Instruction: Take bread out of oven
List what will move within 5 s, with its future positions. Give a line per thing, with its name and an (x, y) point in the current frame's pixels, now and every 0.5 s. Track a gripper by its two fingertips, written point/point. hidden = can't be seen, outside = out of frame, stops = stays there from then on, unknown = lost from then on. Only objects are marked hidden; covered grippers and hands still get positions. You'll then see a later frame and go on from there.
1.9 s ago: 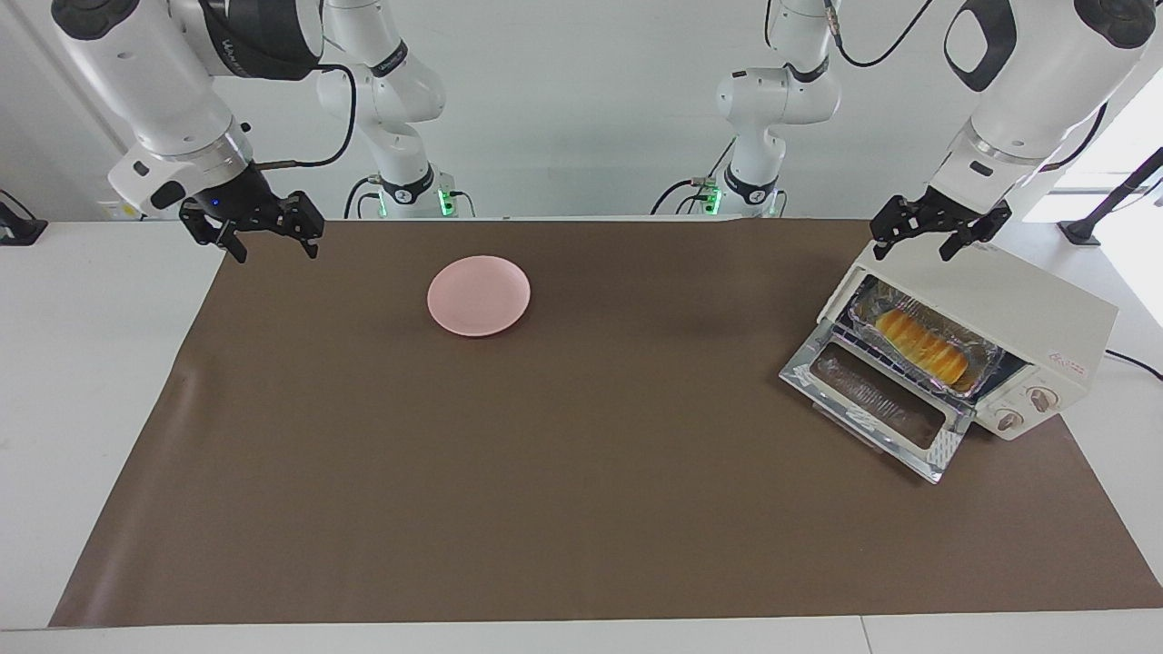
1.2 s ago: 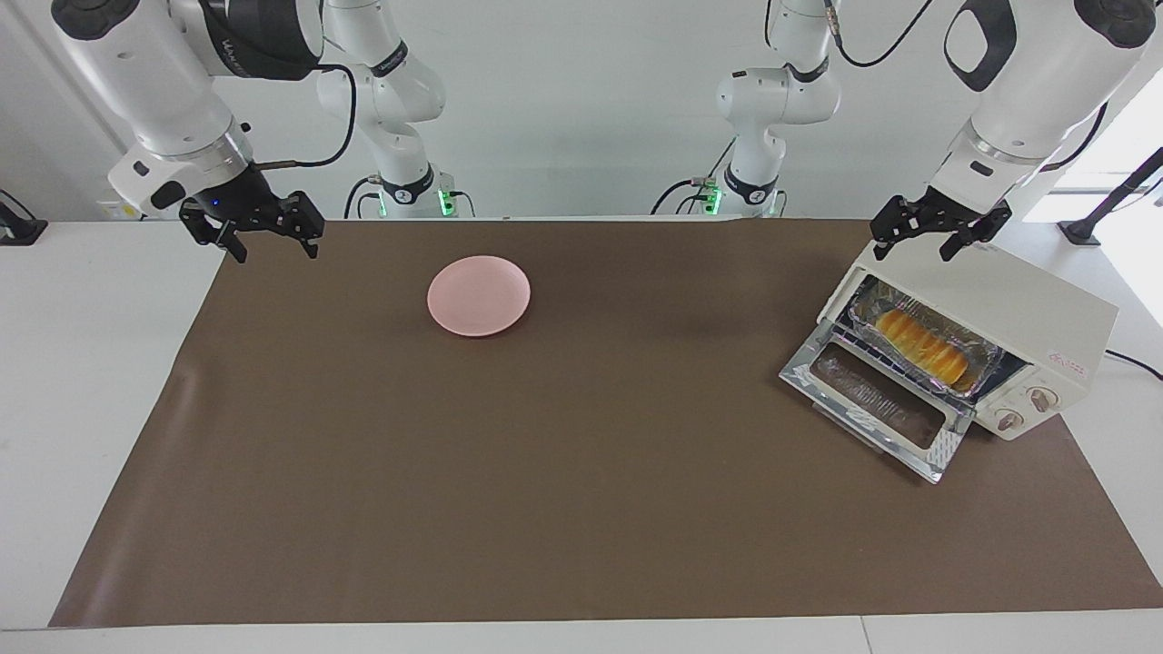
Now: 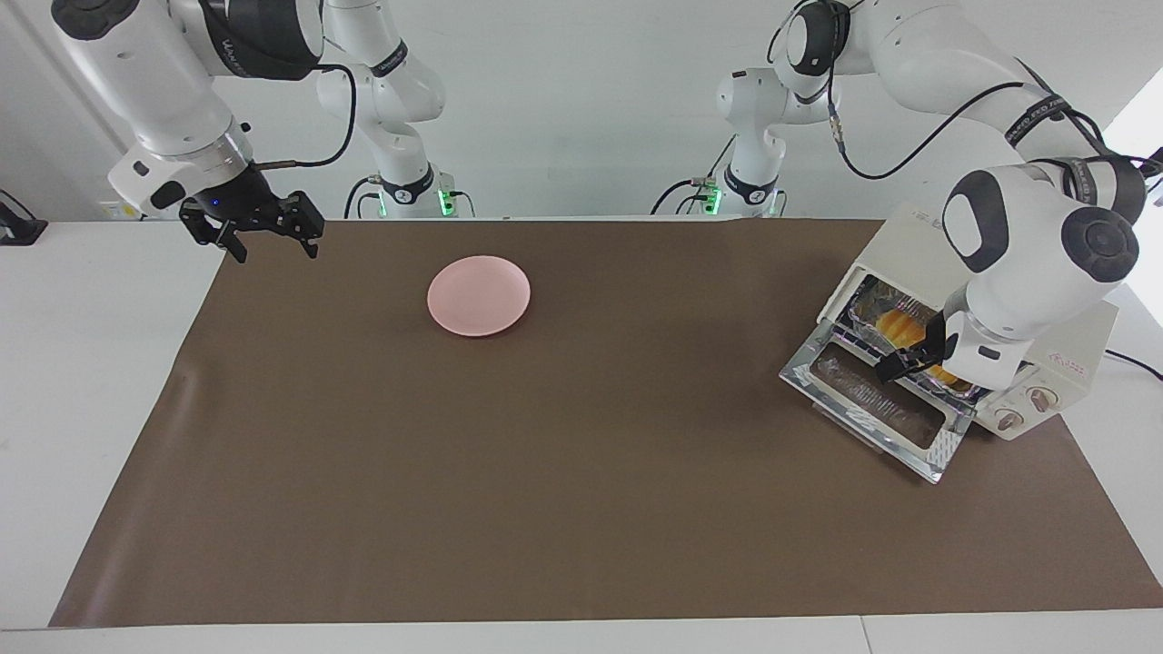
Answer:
ridged yellow bread loaf: (921, 345) (921, 345) (921, 345) (918, 349) (890, 366) (804, 379) (646, 349) (623, 370) stops
aluminium foil tray: (921, 342) (921, 342) (921, 342) (918, 345) (893, 357) (814, 369) (656, 340) (628, 360) stops
robot's left gripper: (886, 377)/(938, 360) (910, 390)/(954, 362) (882, 399)/(923, 370) (888, 392)/(910, 376) (893, 389)/(894, 389) (779, 400)/(780, 399) (596, 356)/(597, 356) (589, 378)/(608, 376) (669, 383)/(723, 368) (867, 315)/(921, 300) (883, 282)/(937, 273)
robot's right gripper: (245, 256)/(311, 253) (245, 256)/(311, 253) (246, 255)/(312, 251) (247, 255)/(312, 251) (246, 255)/(311, 251) (247, 252)/(312, 249) (244, 252)/(308, 248) (245, 251)/(310, 248) (298, 267)/(361, 262) (433, 315)/(490, 308) (536, 353)/(587, 347)

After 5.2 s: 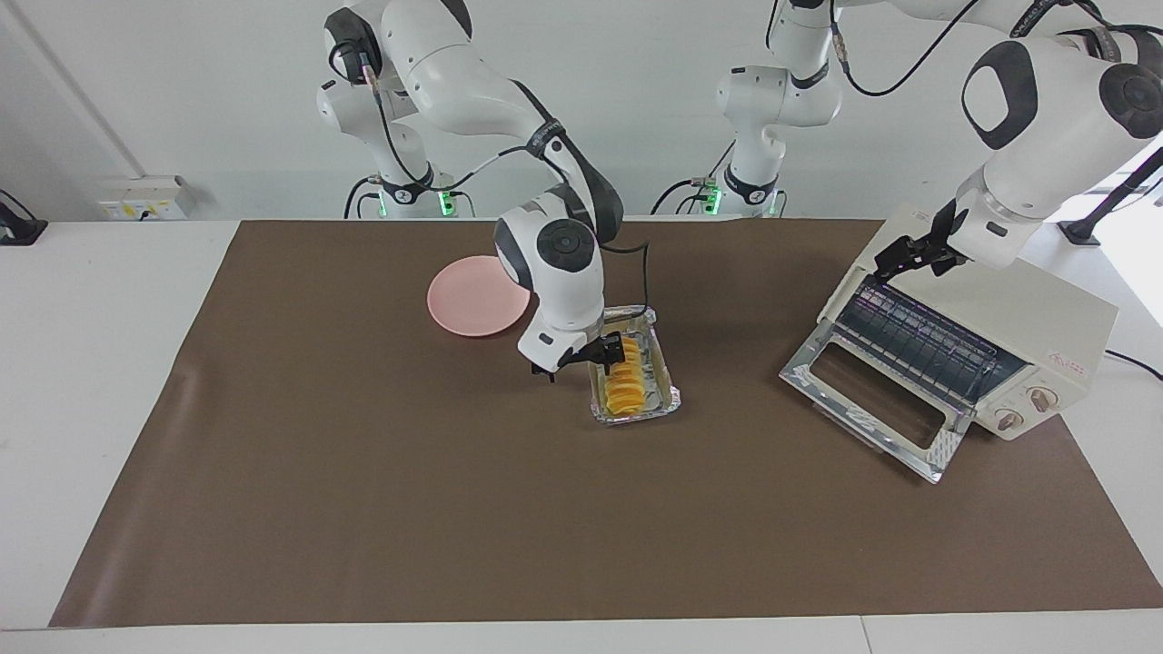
ridged yellow bread loaf: (623, 374) (621, 375) (616, 376) (607, 379) (520, 406) (468, 425) stops
aluminium foil tray: (629, 363) (627, 364) (623, 365) (616, 368) (524, 395) (471, 413) stops
robot's left gripper: (883, 279)/(936, 271) (884, 266)/(937, 259) (877, 257)/(931, 251) stops
robot's right gripper: (553, 378)/(603, 371) (564, 385)/(605, 379) (583, 385)/(585, 385) (578, 383)/(578, 383) (479, 407)/(480, 407) (429, 427)/(430, 427) (424, 425)/(433, 424) (403, 412)/(454, 409) (424, 409)/(477, 405) (436, 419)/(487, 416) (451, 424)/(477, 422)

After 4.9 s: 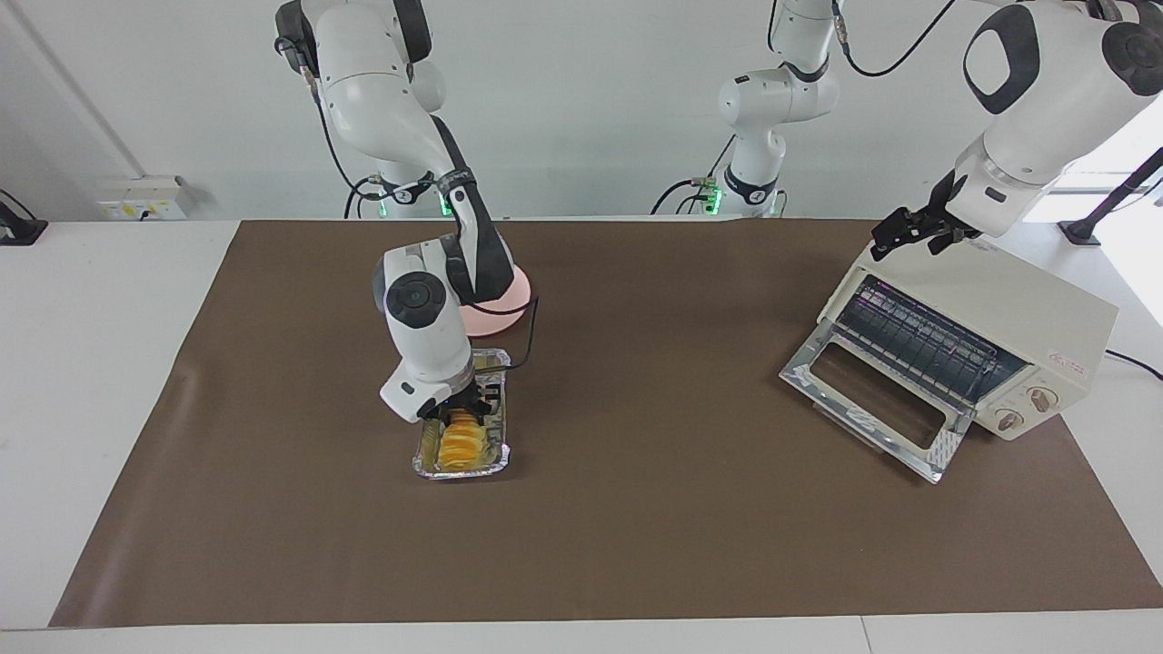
ridged yellow bread loaf: (463, 427) (462, 422) (454, 404) (450, 347) (505, 301) (492, 296) stops
robot's right gripper: (447, 423)/(480, 421) (459, 422)/(467, 421) (453, 402)/(459, 401) (449, 342)/(455, 341) (504, 295)/(509, 295) (492, 291)/(497, 290) (487, 292)/(500, 291) (473, 288)/(519, 285) (386, 298)/(441, 291) (290, 222)/(355, 213) (258, 203)/(324, 198)

